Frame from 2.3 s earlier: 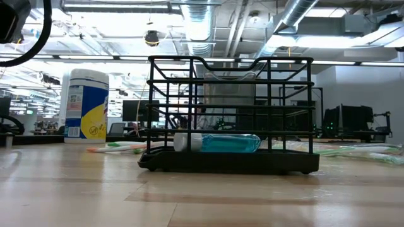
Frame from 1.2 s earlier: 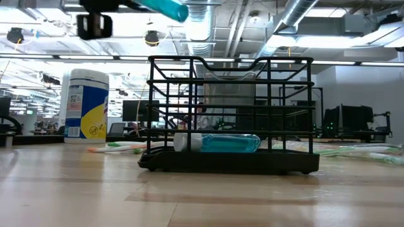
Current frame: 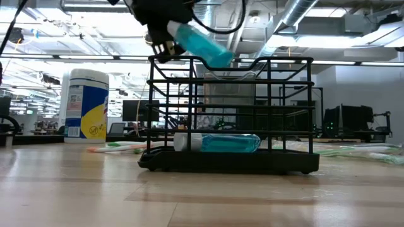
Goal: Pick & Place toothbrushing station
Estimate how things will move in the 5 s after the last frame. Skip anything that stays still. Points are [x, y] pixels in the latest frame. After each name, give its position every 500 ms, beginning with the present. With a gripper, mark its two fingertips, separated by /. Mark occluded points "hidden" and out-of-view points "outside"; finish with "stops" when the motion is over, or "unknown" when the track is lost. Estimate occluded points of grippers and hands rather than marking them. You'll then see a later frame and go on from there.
blue mouthwash bottle: [200, 44] [204, 49] [208, 53] [215, 61] [232, 103] stops
blue mouthwash bottle: [218, 143] [218, 143] [218, 143] [208, 143] [202, 143] [208, 143] stops
robot's left gripper: [191, 38]/[189, 26] [194, 43]/[193, 31] [197, 29]/[195, 16] [203, 57]/[200, 46] [214, 59]/[204, 23] outside outside outside outside [208, 3]/outside [209, 3]/outside
robot's right gripper: outside outside outside outside outside outside outside outside [260, 29]/[266, 33] [285, 93]/[288, 97] [305, 139]/[305, 144]

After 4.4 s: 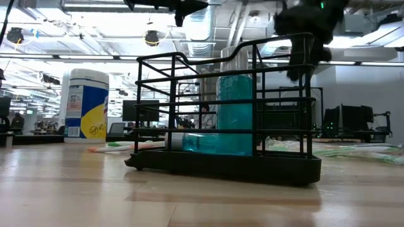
wrapped green toothbrush: [344, 150] [344, 150] [344, 150] [329, 149] [286, 125] hidden hidden [306, 8] [290, 9] [270, 11] [250, 13]
wrapped green toothbrush: [357, 154] [357, 154] [357, 154] [342, 153] [312, 152] [306, 151] stops
orange and white toothbrush: [129, 148] [129, 148] [129, 148] [129, 148] [127, 148] [120, 149] stops
robot's left gripper: [208, 4]/outside [209, 3]/outside [212, 0]/outside [220, 11]/[221, 2] [222, 12]/[223, 3] [220, 12]/[221, 3] [221, 7]/outside outside outside [219, 1]/outside [218, 4]/outside
robot's right gripper: [288, 81]/[292, 84] [302, 135]/[302, 140] [294, 136]/[294, 143] [273, 157]/[274, 163] [236, 122]/[236, 122] outside outside outside outside outside outside

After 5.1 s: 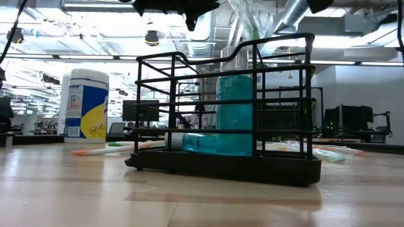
wrapped green toothbrush: [246, 14] [265, 25] [266, 40] [267, 55] [268, 71] [270, 75] [271, 78] [273, 79] stops
robot's left gripper: [218, 4]/outside [219, 4]/outside [220, 2]/outside [218, 20]/[217, 15] [219, 17]/[218, 12] [219, 17]/[218, 12] [219, 16]/[219, 11] [219, 16]/[219, 11] [219, 10]/[218, 4] [220, 3]/outside [215, 5]/outside
robot's right gripper: outside outside outside [243, 7]/[243, 7] [239, 31]/[239, 31] [241, 35]/[241, 35] [245, 36]/[245, 36] outside/[264, 27] outside outside [250, 46]/[258, 48]

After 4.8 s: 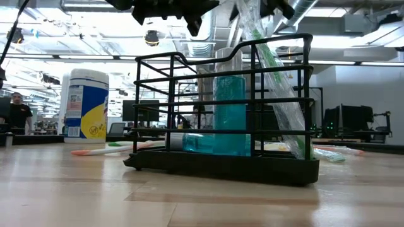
wrapped green toothbrush: [306, 151] [306, 151] [306, 151] [306, 151] [306, 151] [309, 151] [316, 151] [314, 148] [292, 135] [266, 51] [285, 16]
orange and white toothbrush: [323, 149] [323, 149] [323, 149] [323, 149] [323, 149] [323, 149] [323, 149] [321, 148] [312, 143] [307, 147] [306, 149]
robot's left gripper: [218, 3]/outside [212, 15]/[211, 10] [211, 19]/[210, 14] [211, 18]/[210, 13] [211, 18]/[210, 13] [207, 25]/[207, 20] [205, 28]/[204, 23] [203, 37]/[202, 32] [204, 34]/[203, 29] [204, 31]/[204, 27] [207, 28]/[207, 24]
robot's right gripper: [231, 21]/[240, 27] [271, 68]/[279, 69] [277, 111]/[286, 114] [283, 130]/[295, 132] [291, 140]/[306, 144] [288, 140]/[301, 142] [280, 153]/[293, 156] [285, 154]/[286, 155] [251, 119]/[251, 119] [237, 19]/[237, 19] outside

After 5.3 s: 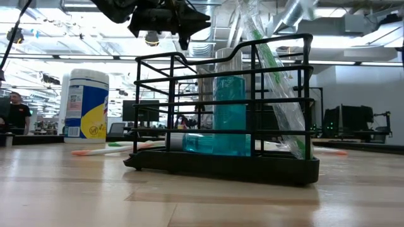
wrapped green toothbrush: [303, 5] hidden hidden hidden [282, 9] [275, 15] [276, 25] [280, 53] [275, 70] [273, 75] [274, 76]
robot's right gripper: outside outside outside outside outside outside outside outside outside outside outside/[246, 7]

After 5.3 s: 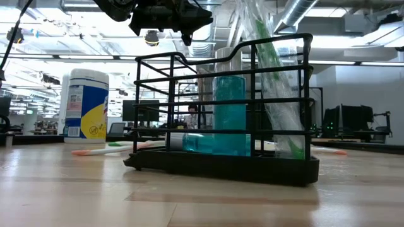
robot's left gripper: [213, 19]/[211, 14] [214, 18]/[212, 13] [206, 1]/outside [194, 26]/[194, 22] [202, 51]/[203, 44] [201, 56]/[202, 49] [179, 86]/[182, 80] [178, 113]/[183, 109] [178, 127]/[184, 123] [185, 130]/[193, 125] [194, 149]/[202, 145]
robot's right gripper: outside outside outside outside outside outside/[238, 7] outside/[236, 3] outside outside outside outside

